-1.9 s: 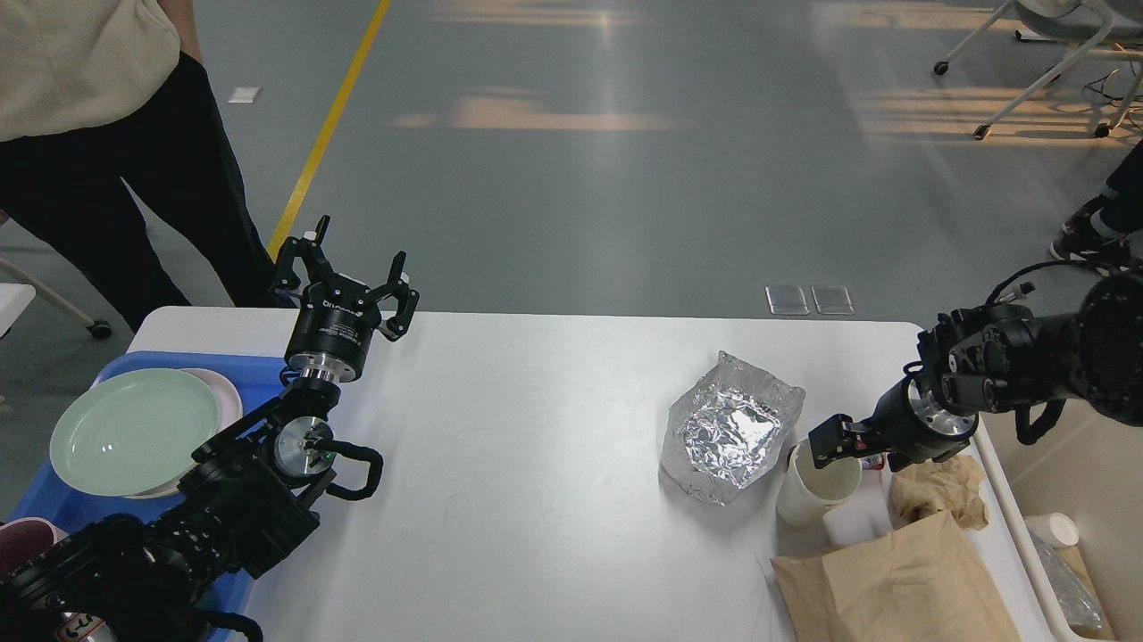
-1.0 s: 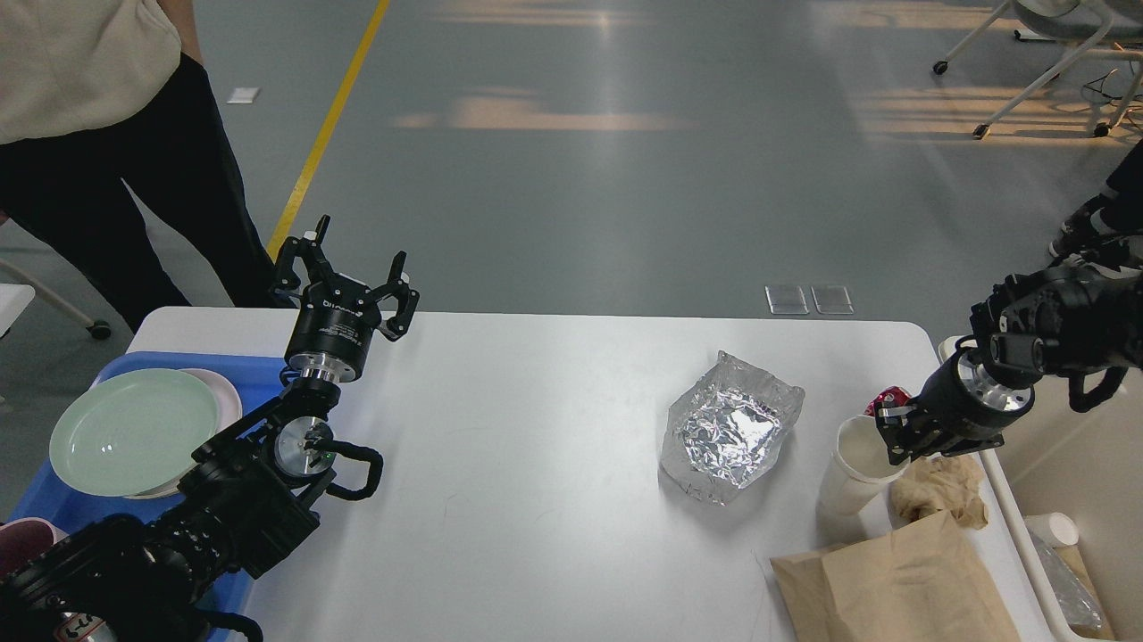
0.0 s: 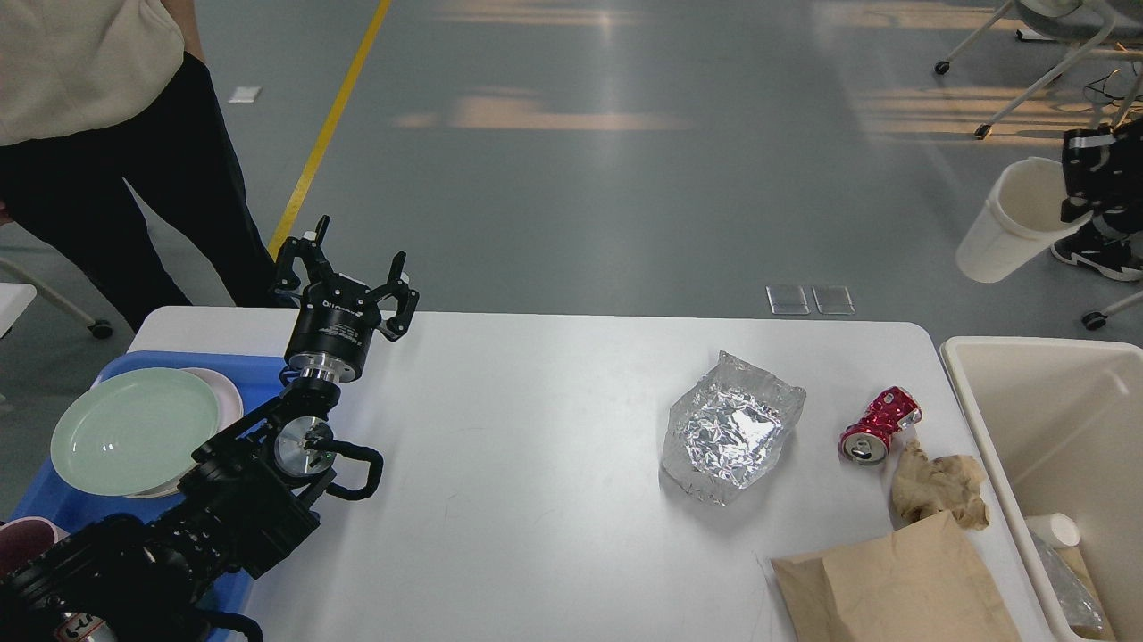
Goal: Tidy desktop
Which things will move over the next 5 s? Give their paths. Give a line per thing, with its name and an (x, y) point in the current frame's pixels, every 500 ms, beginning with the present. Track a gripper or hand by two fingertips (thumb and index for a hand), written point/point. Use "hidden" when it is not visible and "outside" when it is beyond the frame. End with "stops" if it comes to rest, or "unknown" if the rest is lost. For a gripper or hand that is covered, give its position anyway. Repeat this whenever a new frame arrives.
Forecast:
white paper cup: (1014, 219) (1124, 254) (1140, 338) (1093, 446) hidden hidden hidden hidden hidden hidden hidden
robot's right gripper: (1060, 212)/(1060, 212) outside outside (1136, 411)/outside (1127, 394)/outside (1111, 179)/outside (839, 57)/(921, 56) (695, 258)/(758, 263) (728, 374)/(790, 378) (751, 423)/(814, 429) (753, 444)/(808, 449)

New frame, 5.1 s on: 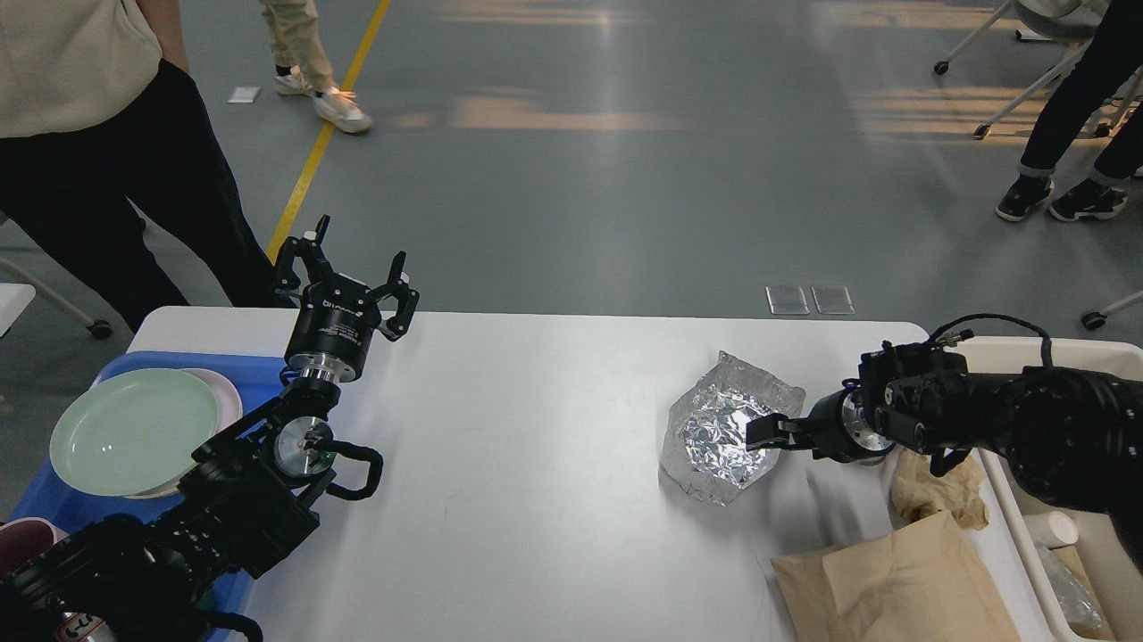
crinkled silver foil bag: (730, 428) (741, 435) (735, 443) (807, 378) (934, 274) (1061, 170) (1141, 234) (1124, 369) (1067, 499) (1049, 550) (1054, 553)
pale green plate: (136, 432) (136, 432) (136, 432) (135, 432) (135, 434) (134, 435) (166, 425) stops
human hand on the right: outside outside outside outside outside (79, 353)/(123, 383) (126, 353)/(170, 385) (93, 439)/(140, 499) (106, 410)/(137, 459) (222, 189)/(239, 218) outside
robot's right gripper: (756, 443)/(802, 448) (777, 457)/(778, 457) (776, 452)/(776, 452) (780, 401)/(780, 401) (844, 192)/(844, 192) (1106, 177)/(1106, 177) outside outside outside outside outside

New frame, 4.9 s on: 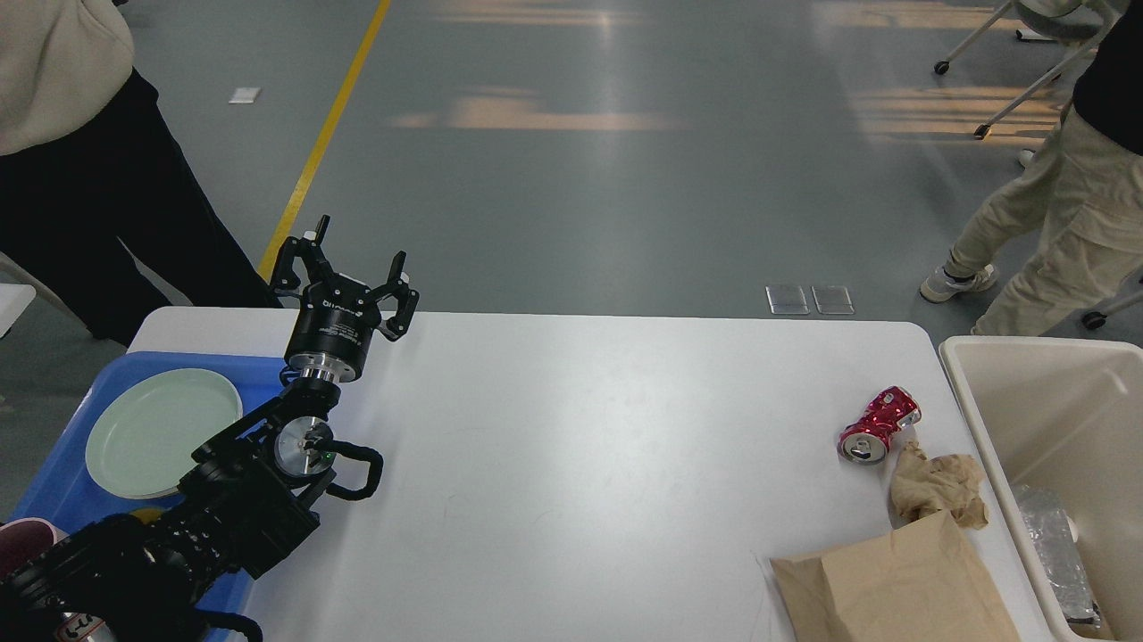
crumpled brown paper: (939, 487) (939, 487) (939, 487) (939, 487) (939, 487) (939, 487) (939, 487) (942, 491) (948, 498) (953, 505) (954, 507)
human hand on the left: outside outside outside (34, 43)/(27, 23) (146, 69)/(136, 50) (195, 66)/(191, 46) (293, 37)/(288, 18) (379, 25)/(377, 9) (445, 19)/(446, 6) (511, 13)/(514, 2) outside
robot's right gripper: outside (1057, 99)/outside (820, 84)/(903, 80) (750, 331)/(817, 320) (795, 416)/(860, 401) (845, 424)/(909, 416) (829, 402)/(890, 420) (851, 395)/(908, 423) (855, 422)/(912, 451) (848, 414)/(904, 442) (848, 422)/(882, 440)

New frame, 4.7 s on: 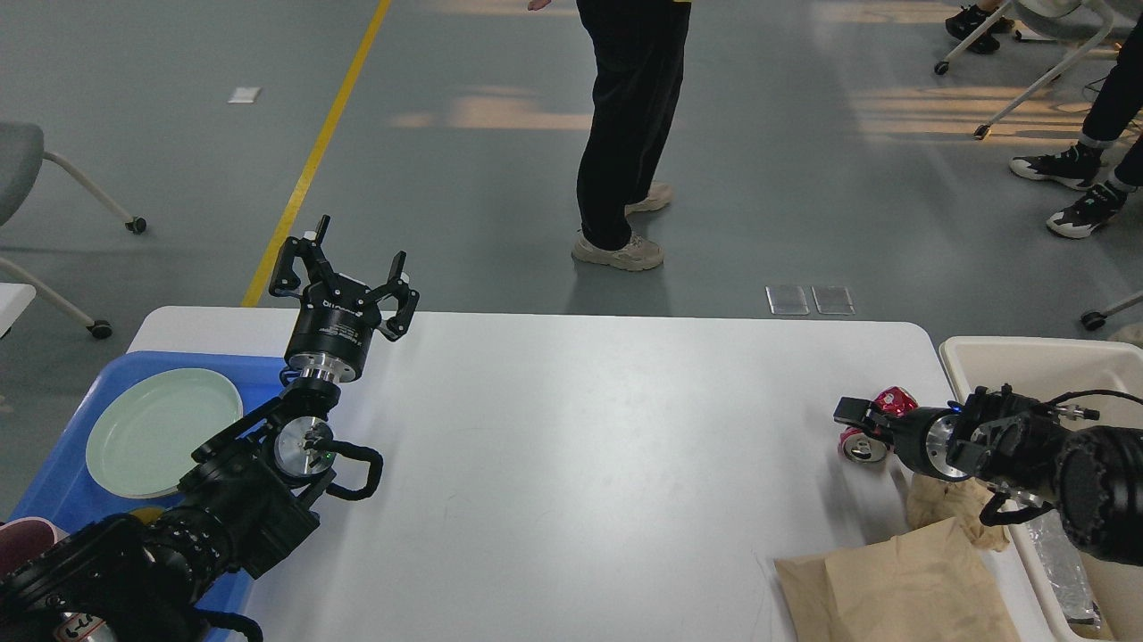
crushed red soda can: (879, 426) (877, 423) (871, 429) (860, 432) (889, 331) (1043, 244) hidden (1141, 432) (1115, 499) (1076, 595) (1070, 590)
robot's right gripper: (845, 413)/(900, 442) (854, 435)/(870, 444) (858, 449)/(859, 450) (848, 455)/(848, 455) (863, 379)/(863, 379) (1024, 223)/(1024, 223) outside outside (1136, 425)/outside (1131, 425)/outside (1116, 404)/outside

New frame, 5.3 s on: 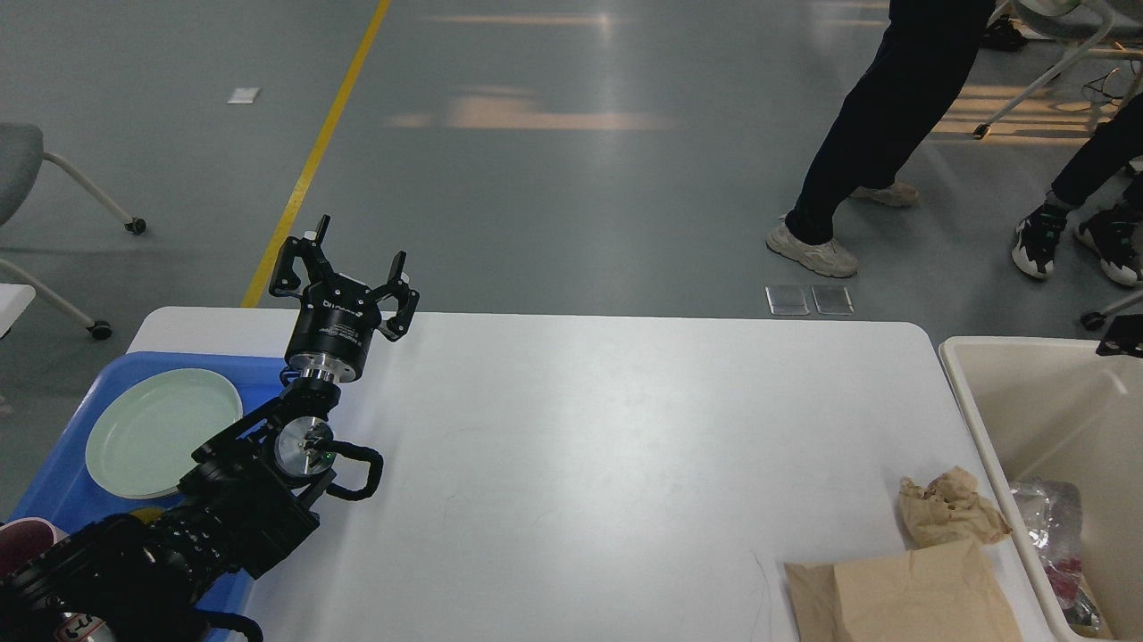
crumpled brown paper: (952, 510) (952, 510) (952, 510) (952, 510) (952, 510) (952, 510) (952, 510) (948, 514) (930, 485) (915, 446) (960, 336)
robot's right gripper: (1105, 342)/outside (1021, 209)/(1101, 238) (921, 257)/(1004, 238) (879, 357)/(949, 316) (886, 449)/(952, 414) (911, 500)/(980, 475) (915, 537)/(983, 516) (905, 524)/(954, 513) (927, 522)/(927, 522) (907, 470)/(907, 470) (926, 282)/(926, 282)

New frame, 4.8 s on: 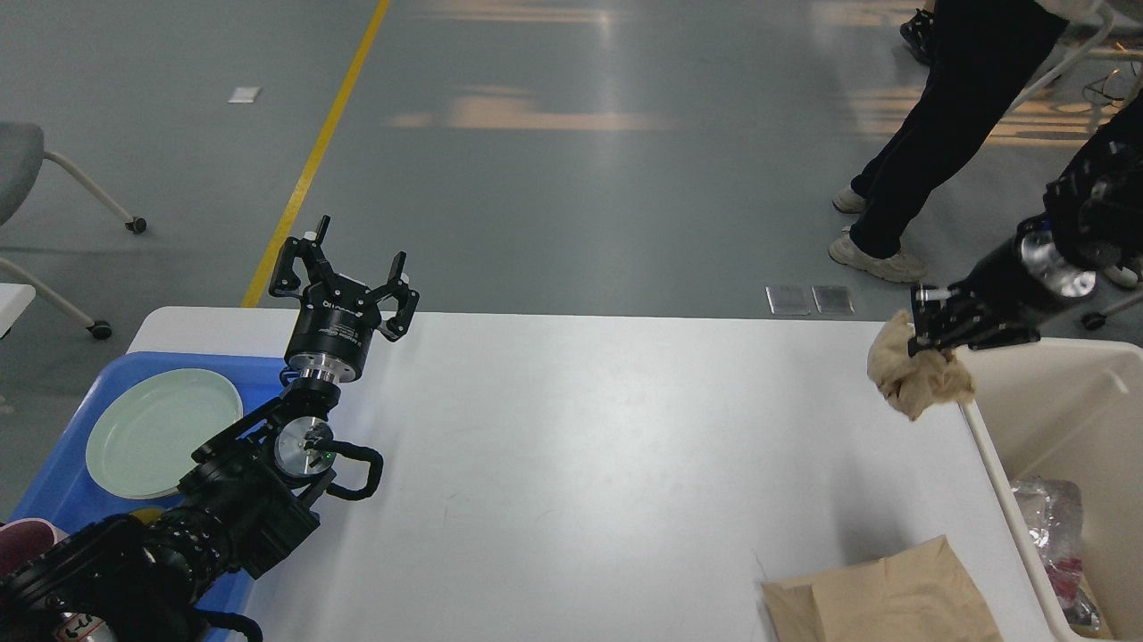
crumpled brown paper: (916, 367) (1038, 280) (1125, 218) (1141, 325) (1133, 382) hidden hidden hidden hidden hidden hidden
robot's right gripper: (912, 358)/(912, 358) (1018, 199)/(1018, 199) outside outside outside outside (1141, 311)/outside (1141, 236)/outside (1053, 183)/outside (937, 317)/(1032, 294) (910, 412)/(997, 383)

